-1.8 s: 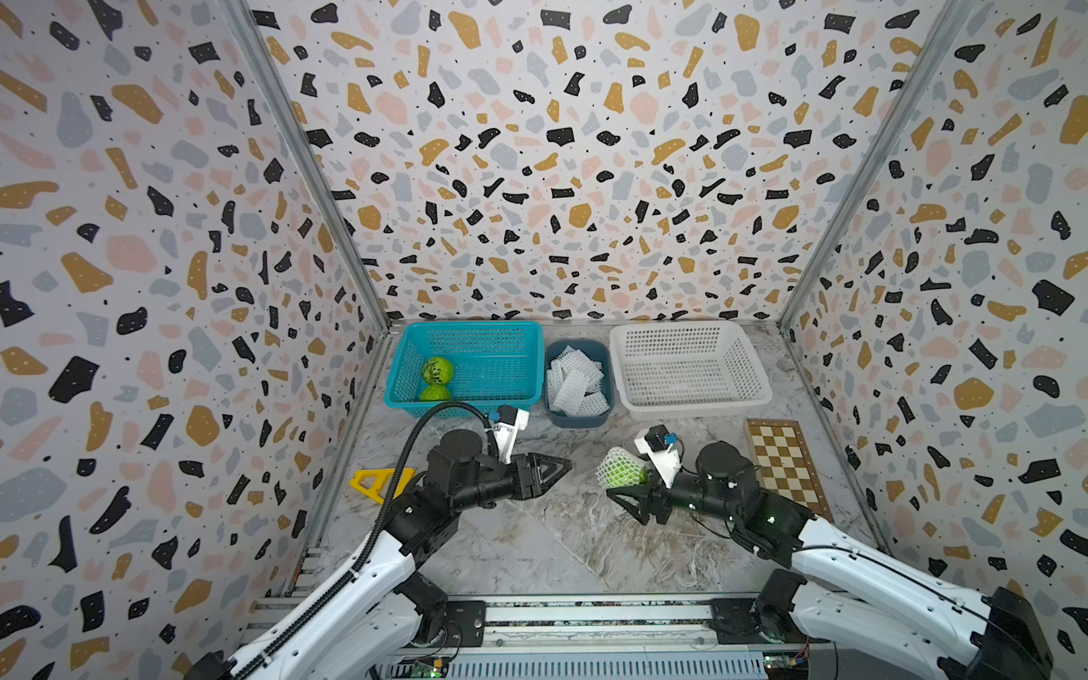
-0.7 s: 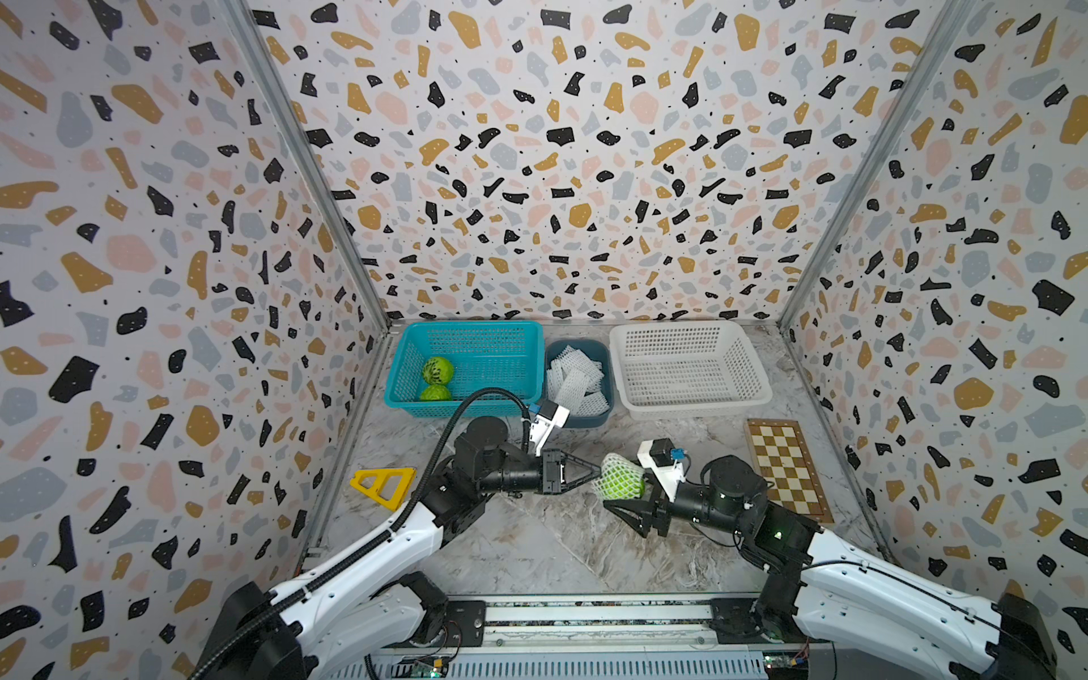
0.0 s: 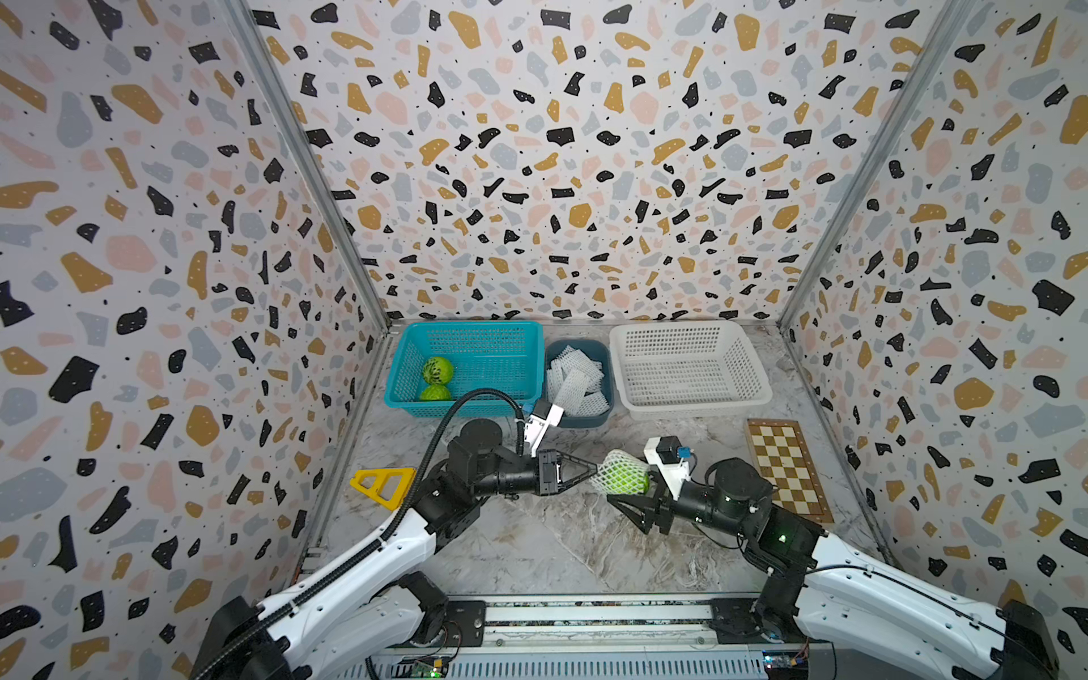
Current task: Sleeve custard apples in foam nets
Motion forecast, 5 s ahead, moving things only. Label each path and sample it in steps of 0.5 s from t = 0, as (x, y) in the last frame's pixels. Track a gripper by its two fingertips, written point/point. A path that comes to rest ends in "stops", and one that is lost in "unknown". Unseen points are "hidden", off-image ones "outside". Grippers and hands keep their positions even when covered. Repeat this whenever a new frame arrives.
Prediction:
green custard apple: (627, 478) (626, 479) (620, 472) (615, 466) (613, 466) (613, 465) (615, 463) (632, 427) (653, 383) (654, 365) (642, 364)
white foam net: (622, 474) (624, 476) (617, 472) (612, 469) (610, 469) (609, 469) (612, 468) (629, 430) (650, 383) (652, 364) (642, 364)
left gripper: (597, 466)/(597, 471) (600, 469)/(600, 474) (581, 460)/(581, 465) (568, 453)/(568, 459) (575, 456)/(576, 465) (581, 458)/(583, 469) (586, 459)/(587, 469) (580, 461)/(581, 470) (571, 465)/(572, 471) stops
right gripper: (607, 496)/(634, 471) (605, 500)/(632, 473) (608, 489)/(633, 456) (610, 481)/(634, 442) (608, 480)/(632, 442) (608, 478)/(632, 442) (610, 473)/(635, 441) (623, 433)/(646, 408) (638, 382)/(659, 368) (639, 359)/(658, 349) (630, 356)/(647, 345)

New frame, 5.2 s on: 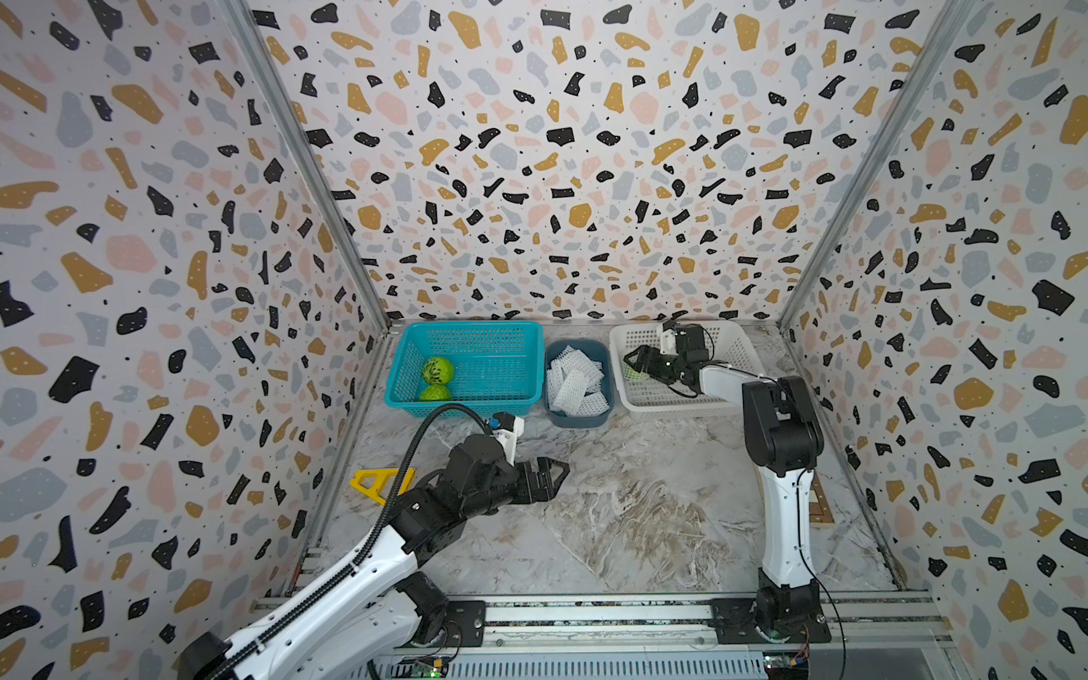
green custard apple: (439, 371) (439, 371) (439, 371) hidden hidden hidden hidden (442, 365) (451, 352) (491, 364) (545, 414)
left gripper: (569, 464)/(569, 471) (568, 462)/(568, 469) (544, 437)/(544, 447) (509, 385)/(512, 402) (484, 353)/(488, 375) (474, 353)/(476, 373) (465, 352)/(464, 372) (461, 348)/(459, 366) (464, 339)/(464, 355) (501, 352)/(505, 367) (554, 405)/(559, 418)
right gripper: (624, 359)/(643, 347) (620, 354)/(641, 340) (634, 348)/(649, 338) (611, 418)/(633, 407) (597, 461)/(625, 451) (599, 468)/(626, 457) (601, 474)/(628, 462) (602, 475)/(630, 462) (603, 467)/(633, 453) (604, 463)/(634, 441) (599, 467)/(624, 433)

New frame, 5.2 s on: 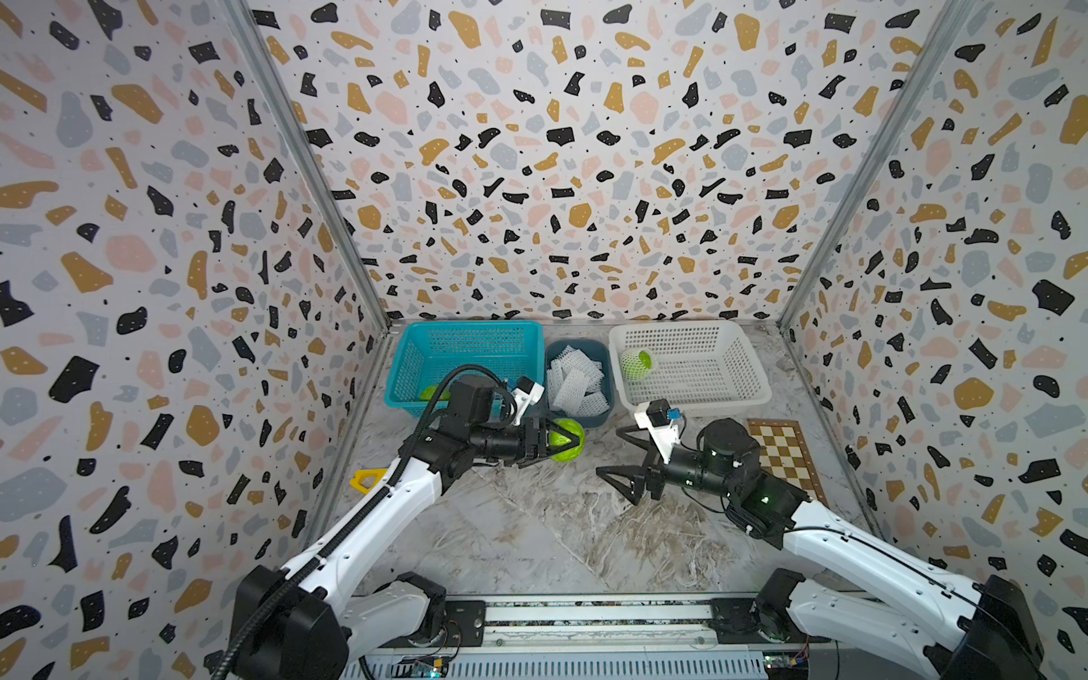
green custard apple: (564, 440) (584, 455) (596, 466) (605, 455) (615, 454) (616, 470) stops
left gripper: (573, 432)/(578, 445) (594, 450)/(596, 463) (603, 463)/(605, 477) (591, 454)/(593, 467) (564, 457)/(564, 466) (555, 466)/(555, 475) (554, 467)/(554, 476) (551, 466)/(551, 476) (564, 420)/(564, 432) (576, 384)/(572, 393) (574, 371)/(570, 378)
right gripper: (597, 471)/(617, 432) (583, 492)/(605, 449) (578, 494)/(605, 457) (588, 475)/(614, 446) (598, 469)/(626, 446) (600, 482)/(625, 460) (599, 489)/(625, 465) (601, 483)/(627, 463) (619, 474)/(641, 464) (628, 478)/(647, 470) (631, 476)/(649, 468)

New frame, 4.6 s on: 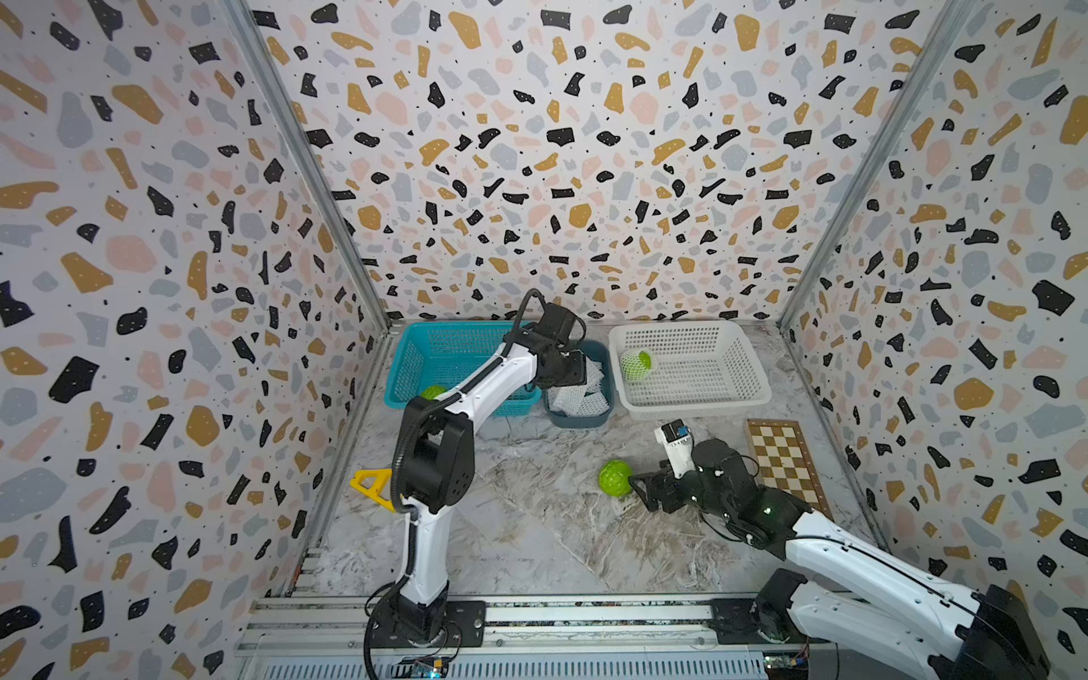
white foam net: (571, 388) (570, 383) (572, 388) (587, 434) (602, 479) (600, 476) (606, 466) (612, 455) (616, 447) (619, 444) (622, 440)
left gripper: (578, 377)/(573, 386) (573, 369)/(569, 376) (573, 371)/(569, 378) (588, 415)/(586, 422) (604, 459)/(602, 466) (609, 464)/(605, 469) (602, 459)/(599, 465) (595, 454)/(593, 460) (596, 449)/(595, 456) (607, 446)/(607, 453) (614, 445)/(614, 452)
right gripper: (629, 479)/(648, 471) (631, 476)/(650, 467) (632, 471)/(650, 462) (630, 463)/(642, 454) (627, 456)/(634, 445) (617, 471)/(626, 459) (624, 462)/(630, 452) (632, 454)/(633, 446) (637, 448)/(637, 441) (641, 445)/(641, 438) (644, 443)/(645, 435)

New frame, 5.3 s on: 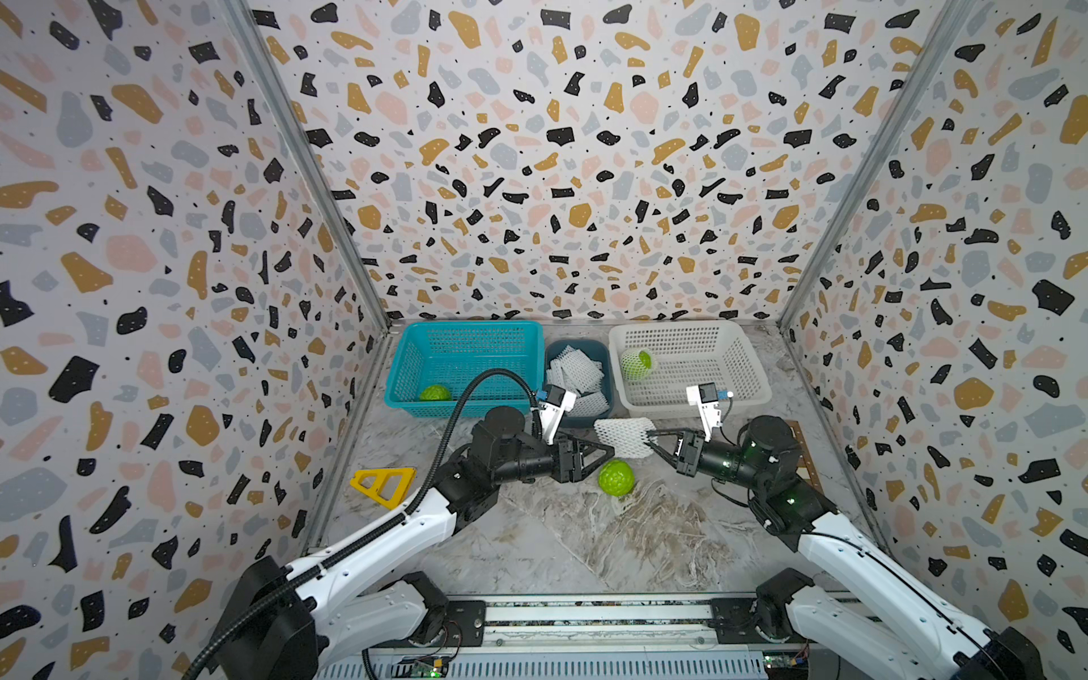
white foam net: (624, 437) (621, 441) (628, 435) (630, 436) (635, 430) (641, 425) (646, 421) (642, 431) (638, 434) stops
left gripper: (614, 447)/(614, 454) (620, 447)/(619, 452) (619, 447)/(617, 452) (618, 446)/(616, 451) (623, 439)/(621, 444) (628, 433)/(626, 438) (632, 427)/(631, 433) (632, 432)/(631, 441) (630, 437)/(628, 446) (626, 442)/(625, 449) (622, 447)/(622, 452)

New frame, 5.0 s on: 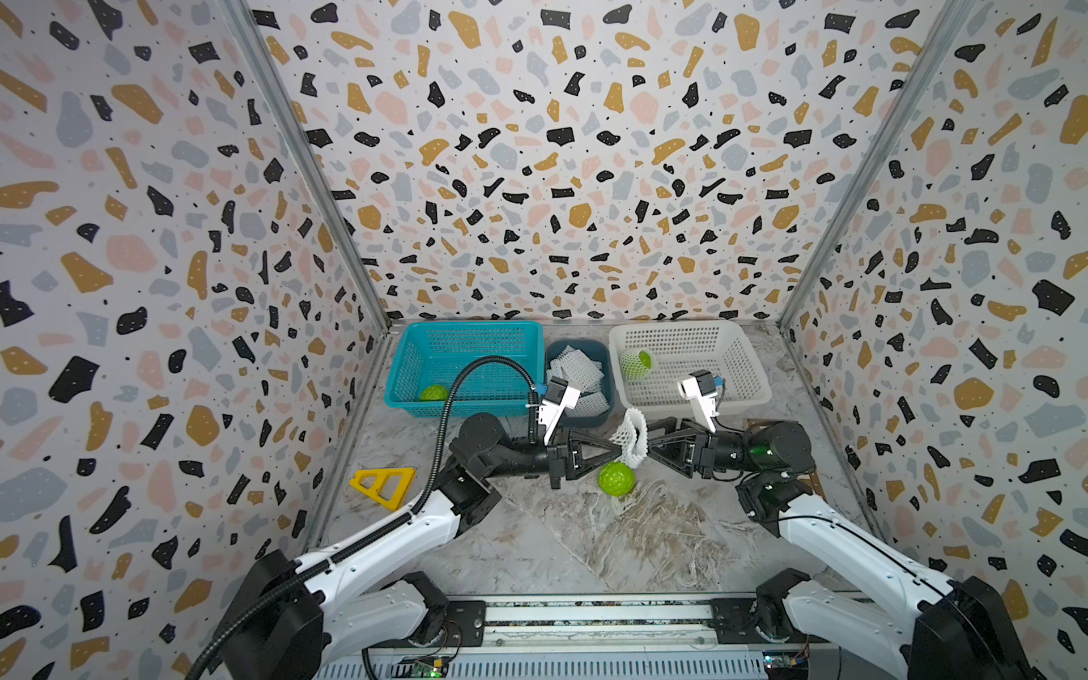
white foam net: (631, 437) (622, 459) (620, 459) (624, 454) (631, 447) (631, 444) (627, 444) (627, 447) (626, 453) (623, 459) (620, 466)
left gripper: (622, 447)/(622, 452) (610, 445)/(607, 467) (604, 447)/(601, 467) (605, 447)/(602, 461) (609, 447)/(607, 452) (610, 449)/(608, 454) (608, 448)/(607, 453) (606, 450)/(604, 455) (605, 456)/(604, 461) (605, 462)/(604, 467) (605, 467)/(604, 473)
right gripper: (643, 449)/(648, 433) (641, 445)/(644, 437) (641, 447)/(644, 441) (645, 442)/(648, 437) (651, 435)/(653, 430) (650, 432)/(651, 427) (649, 438)/(649, 432) (650, 445)/(651, 441) (648, 452)/(650, 449) (644, 458)/(645, 455) (639, 464)/(641, 461)

